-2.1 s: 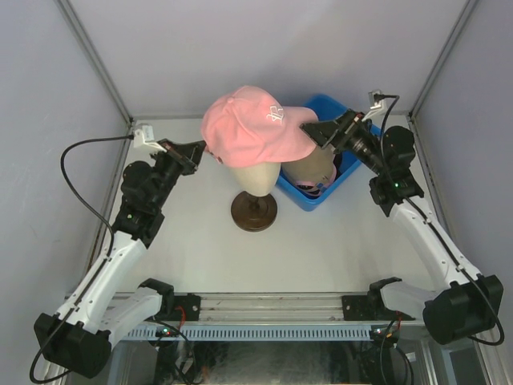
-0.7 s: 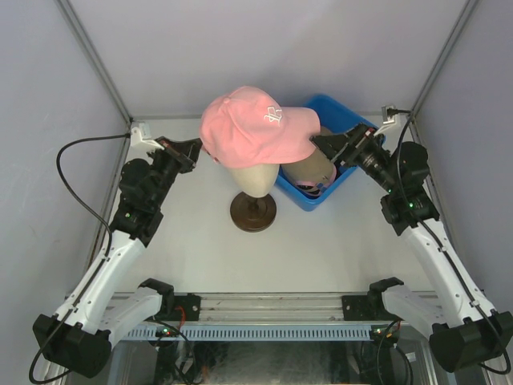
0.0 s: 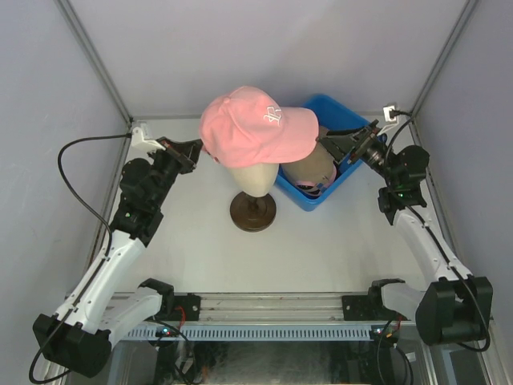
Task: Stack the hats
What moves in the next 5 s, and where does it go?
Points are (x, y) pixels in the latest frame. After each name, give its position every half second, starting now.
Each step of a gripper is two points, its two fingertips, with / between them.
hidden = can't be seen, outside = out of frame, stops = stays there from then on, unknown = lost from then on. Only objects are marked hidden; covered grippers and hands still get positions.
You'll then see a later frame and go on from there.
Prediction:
pink cap with white logo: (257, 128) (257, 128) (257, 132) (257, 134) (257, 135) (257, 135) (257, 135) (257, 135) (257, 135) (250, 138) (251, 140)
mannequin head on wooden stand: (250, 164) (250, 164) (250, 164) (250, 164) (250, 164) (250, 164) (250, 164) (250, 164) (250, 164) (241, 164) (239, 164)
robot's left gripper: (200, 141)/(200, 141) (200, 141)/(200, 141) (190, 144)/(202, 139) (193, 138)/(196, 137) (173, 140)/(186, 135) (178, 138)/(188, 135) (186, 134)/(200, 131) (184, 132)/(197, 129) (183, 132)/(196, 128) (181, 131)/(193, 127) (171, 131)/(183, 126)
robot's right gripper: (318, 137)/(327, 132) (318, 144)/(328, 139) (318, 145)/(330, 144) (316, 146)/(328, 149) (316, 146)/(333, 148) (314, 154)/(327, 158) (313, 156)/(320, 161) (306, 154)/(310, 161) (296, 154)/(296, 161) (295, 153)/(294, 155) (300, 153)/(300, 154)

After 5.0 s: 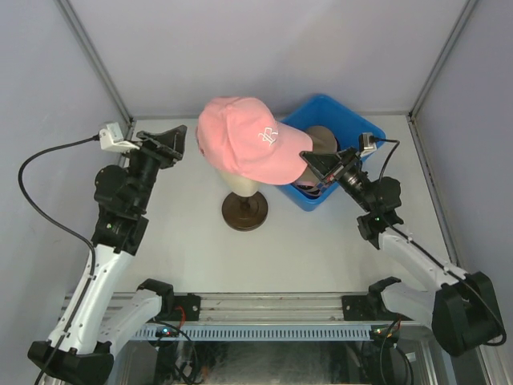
pink cap with white logo: (252, 140) (243, 138) (240, 141) (237, 142) (250, 136) (252, 130) (251, 132) (251, 132) (251, 130) (244, 131) (229, 132)
mannequin head on wooden stand: (239, 164) (236, 164) (231, 163) (230, 163) (239, 161) (241, 158) (241, 159) (242, 159) (243, 158) (236, 158) (221, 161)
robot's left gripper: (170, 131)/(183, 126) (170, 132)/(183, 127) (177, 132)/(190, 127) (166, 137)/(179, 130) (180, 174)/(193, 166) (217, 185)/(231, 184) (226, 192)/(243, 193) (234, 183)/(251, 186) (245, 178)/(252, 179) (237, 178)/(245, 178) (221, 183)/(229, 181)
robot's right gripper: (300, 153)/(300, 153) (286, 150)/(286, 150) (278, 161)/(278, 161) (275, 165)/(275, 165) (292, 159)/(292, 160) (295, 148)/(295, 149) (296, 145)/(296, 145) (295, 144)/(295, 145) (296, 142)/(296, 143) (290, 138)/(290, 139) (279, 136)/(280, 137)

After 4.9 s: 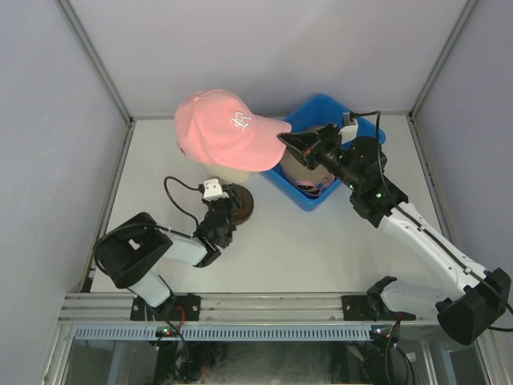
pink cap with white logo: (230, 132) (223, 135) (217, 137) stops
mannequin head on wooden stand: (222, 160) (215, 162) (210, 164) stops
robot's left gripper: (222, 183)/(230, 181) (216, 185)/(223, 182) (212, 186)/(220, 182) (211, 185)/(219, 182) (208, 186)/(217, 181) (210, 186)/(223, 179) (211, 190)/(226, 183) (212, 194)/(228, 187) (213, 201)/(230, 194) (203, 212)/(220, 206) (192, 215)/(209, 209)
robot's right gripper: (280, 136)/(281, 137) (276, 138)/(277, 139) (269, 144)/(269, 145) (272, 142)/(273, 148) (279, 139)/(281, 146) (299, 140)/(303, 147) (302, 143)/(309, 146) (294, 140)/(303, 141) (287, 140)/(297, 140) (289, 138)/(302, 140) (301, 135)/(315, 137)

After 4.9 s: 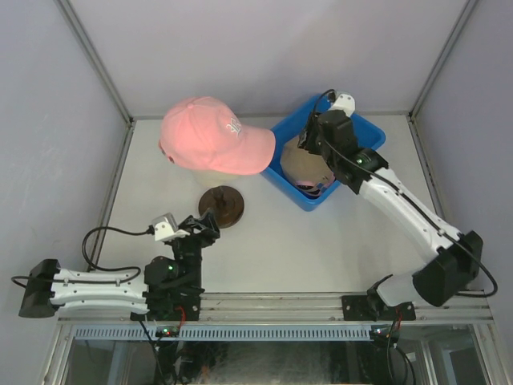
tan cap: (309, 156) (309, 156) (309, 156) (310, 150) (311, 143) (320, 130) (318, 108) (286, 102) (249, 110) (231, 113) (218, 124)
robot's left gripper: (193, 215)/(210, 209) (184, 214)/(201, 208) (180, 215)/(197, 209) (182, 214)/(199, 209) (183, 214)/(201, 209) (181, 211)/(199, 206) (177, 202)/(195, 197) (172, 175)/(192, 177) (173, 163)/(196, 171) (182, 156)/(207, 169) (196, 143)/(217, 161)
robot's right gripper: (302, 135)/(315, 137) (293, 132)/(311, 132) (291, 148)/(310, 146) (304, 148)/(305, 148) (310, 133)/(311, 133) (322, 121)/(323, 121) (337, 86)/(338, 87) (300, 86)/(301, 87) (260, 96)/(262, 97) (248, 98)/(250, 99) (235, 110)/(236, 110)

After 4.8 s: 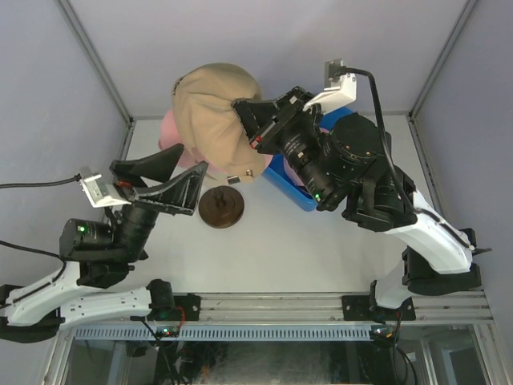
tan cap: (220, 120) (229, 131) (240, 134) (251, 141) (267, 151) (279, 165) (292, 161) (305, 156) (317, 144) (326, 133) (325, 129)
robot's left gripper: (185, 145)/(207, 161) (217, 152)/(225, 162) (216, 140)/(216, 140) (218, 112)/(218, 112) (279, 102)/(279, 102) (290, 92)/(290, 92) (297, 84)/(297, 84) (291, 72)/(291, 72) (314, 60)/(314, 60) (324, 55)/(324, 55) (325, 48)/(325, 48)
robot's right gripper: (238, 104)/(240, 105) (252, 115)/(253, 115) (269, 119)/(270, 120) (290, 128)/(291, 128) (326, 141)/(331, 142) (347, 158)/(359, 159) (345, 161)/(357, 164) (311, 162)/(317, 163) (304, 168)/(305, 159) (296, 168)/(296, 156) (294, 169)/(293, 154)

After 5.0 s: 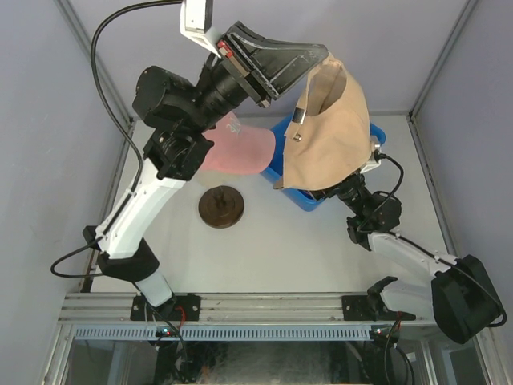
tan cap: (325, 128) (310, 125) (294, 121) (270, 120) (242, 120) (228, 120) (226, 121) (225, 122) stops
robot's left gripper: (324, 46)/(324, 46) (293, 20)/(293, 20) (279, 24)/(279, 24) (246, 36)/(246, 36) (206, 49)/(206, 49) (203, 48)/(203, 48) (195, 43)/(195, 43) (179, 45)/(179, 45) (179, 50)/(179, 50) (179, 54)/(179, 54) (187, 51)/(187, 51)
robot's right gripper: (294, 168)/(293, 153) (270, 163)/(267, 147) (261, 159)/(258, 145) (260, 156)/(257, 141) (261, 155)/(258, 141) (262, 153)/(260, 140) (259, 156)/(256, 142) (260, 162)/(256, 147) (259, 164)/(256, 150) (260, 166)/(260, 159) (257, 163)/(259, 161)

